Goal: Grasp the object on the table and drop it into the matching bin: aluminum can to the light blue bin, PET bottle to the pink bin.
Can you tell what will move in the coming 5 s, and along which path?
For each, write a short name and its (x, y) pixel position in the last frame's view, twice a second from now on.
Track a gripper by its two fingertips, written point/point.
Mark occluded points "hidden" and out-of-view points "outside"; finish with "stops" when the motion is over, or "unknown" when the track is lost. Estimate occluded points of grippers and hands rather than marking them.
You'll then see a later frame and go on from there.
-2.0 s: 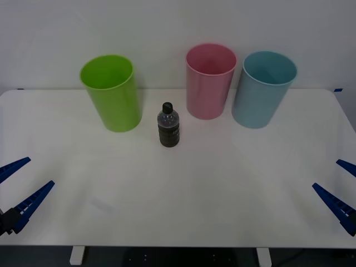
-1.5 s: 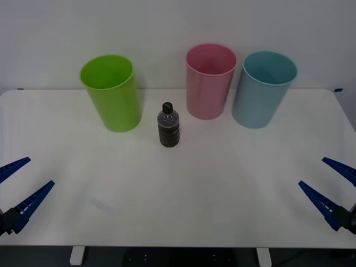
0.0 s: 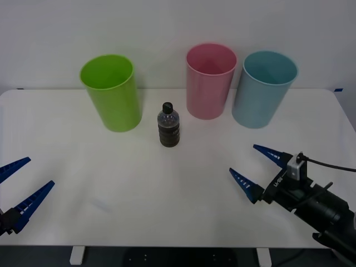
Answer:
robot's right gripper: (233, 169)/(255, 147) (213, 162)/(235, 142) (198, 156)/(219, 137) (184, 147)/(206, 129) (171, 140)/(194, 124) (161, 134)/(184, 119) (162, 131)/(186, 117) (160, 133)/(183, 117) (160, 132)/(179, 119) (168, 127)/(171, 125) (163, 127)/(166, 125)

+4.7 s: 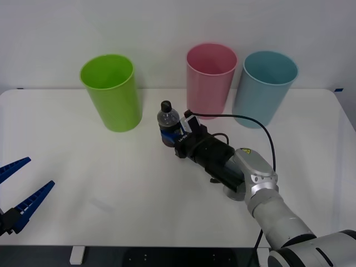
PET bottle with dark label and black cap: (169, 125) (168, 123) (180, 118) (196, 106) (213, 94) (224, 75) (230, 48) (230, 29) (225, 20) (223, 19) (219, 42)
robot's right gripper: (166, 127)/(169, 125) (163, 126)/(166, 123) (176, 122)/(179, 119) (196, 115)/(199, 113) (210, 98)/(214, 97) (218, 78)/(221, 76) (224, 48)/(227, 46) (225, 29)/(228, 28) (219, 21)/(222, 20) (217, 22)/(221, 21) (211, 24)/(228, 19)

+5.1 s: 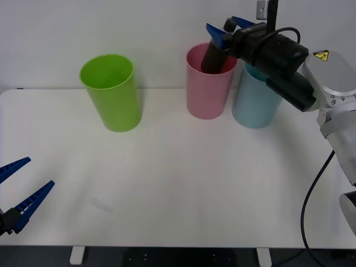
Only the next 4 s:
PET bottle with dark label and black cap: (218, 50) (211, 69) (204, 88) stops
robot's right gripper: (208, 24)/(231, 18) (208, 26)/(236, 19) (215, 38)/(243, 27) (230, 59)/(257, 43) (253, 93)/(277, 70) (279, 122)/(302, 96) (297, 155)/(321, 127) (311, 175)/(335, 149) (320, 188)/(344, 161)

